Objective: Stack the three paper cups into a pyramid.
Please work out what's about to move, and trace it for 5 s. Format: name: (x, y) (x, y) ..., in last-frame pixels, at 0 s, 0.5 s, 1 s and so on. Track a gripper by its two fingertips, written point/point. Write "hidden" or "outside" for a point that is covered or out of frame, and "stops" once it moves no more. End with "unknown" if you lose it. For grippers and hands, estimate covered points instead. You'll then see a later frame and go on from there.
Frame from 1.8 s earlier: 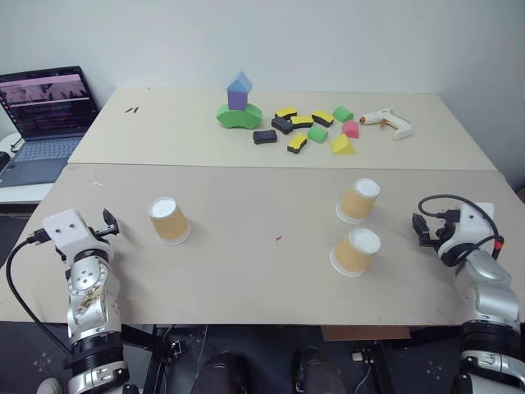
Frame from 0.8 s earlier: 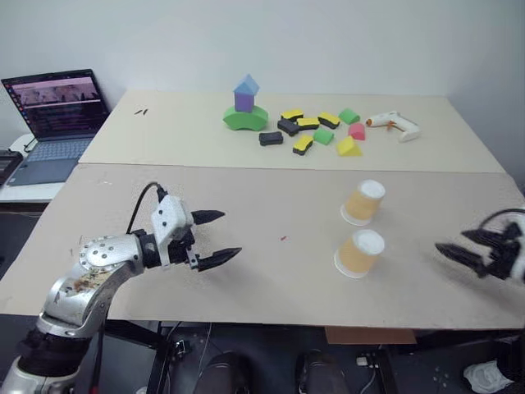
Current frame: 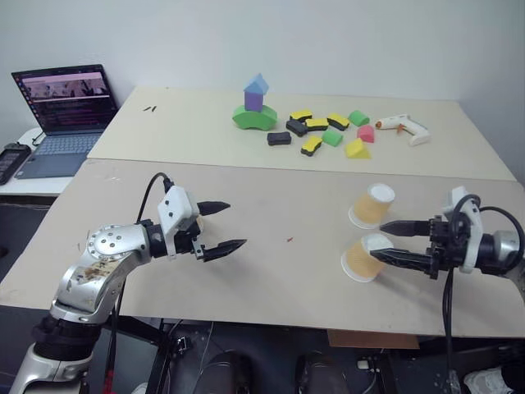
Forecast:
tan paper cup: (366, 258) (365, 258) (364, 255) (338, 234) (293, 213) (282, 219) stops
tan paper cup: (371, 206) (371, 206) (371, 206) (368, 205) (365, 204) (366, 205) (369, 206) (367, 205) (360, 202) (357, 200) (356, 199)
left gripper: (231, 204)/(247, 240) (228, 198)/(246, 232) (226, 193)/(245, 226) (228, 191)/(248, 223) (231, 191)/(251, 223) (230, 192)/(250, 224) (227, 193)/(248, 223) stops
right gripper: (369, 252)/(379, 227) (361, 253)/(371, 229) (357, 249)/(367, 227) (333, 229)/(338, 207) (285, 209)/(286, 186) (281, 209)/(283, 188) (330, 183)/(342, 156) (355, 198)/(379, 183) (354, 196)/(382, 190) (348, 190)/(380, 186) (346, 186)/(375, 181)

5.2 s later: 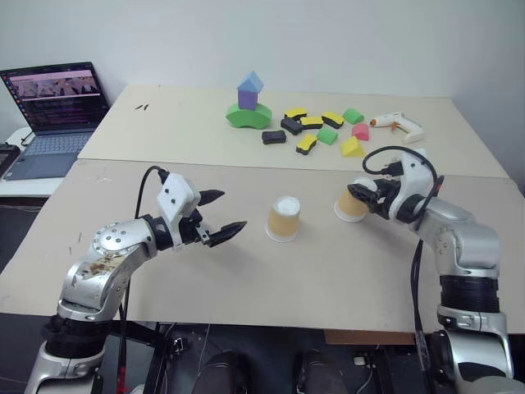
tan paper cup: (355, 199) (326, 209) (317, 218) (308, 227) (308, 221) (310, 221) (313, 222) stops
left gripper: (225, 192)/(248, 221) (226, 193)/(248, 222) (222, 193)/(245, 222) (221, 192)/(244, 222) (223, 191)/(245, 221) (191, 191)/(223, 212) (151, 191)/(196, 202) (144, 209)/(187, 214) (154, 208)/(196, 213) (162, 188)/(202, 194) (168, 188)/(194, 193)
right gripper: (347, 185)/(372, 181) (317, 201)/(332, 183) (308, 211)/(322, 192) (300, 222)/(313, 202) (299, 217)/(313, 196) (308, 202)/(327, 179) (323, 178)/(343, 158) (327, 194)/(343, 170) (325, 221)/(334, 190) (326, 220)/(336, 190) (327, 218)/(338, 188)

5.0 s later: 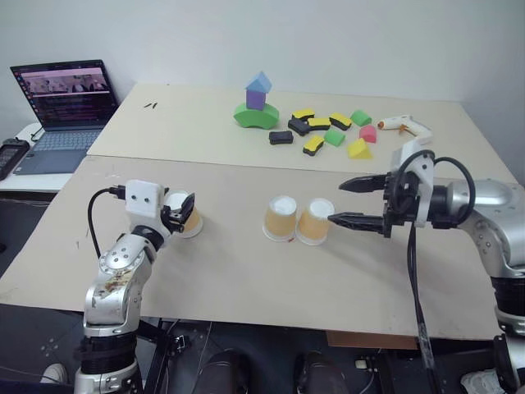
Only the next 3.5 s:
tan paper cup: (183, 214) (225, 158) (270, 160) (312, 167) (309, 183) (304, 189) stops
left gripper: (168, 188)/(194, 193) (217, 124)/(240, 138) (278, 127)/(291, 147) (335, 134)/(337, 158) (334, 154)/(335, 177) (329, 161)/(329, 186) (332, 117)/(336, 148) (336, 62)/(345, 92)
right gripper: (327, 218)/(338, 188) (326, 208)/(341, 180) (333, 209)/(351, 183) (338, 211)/(359, 186) stops

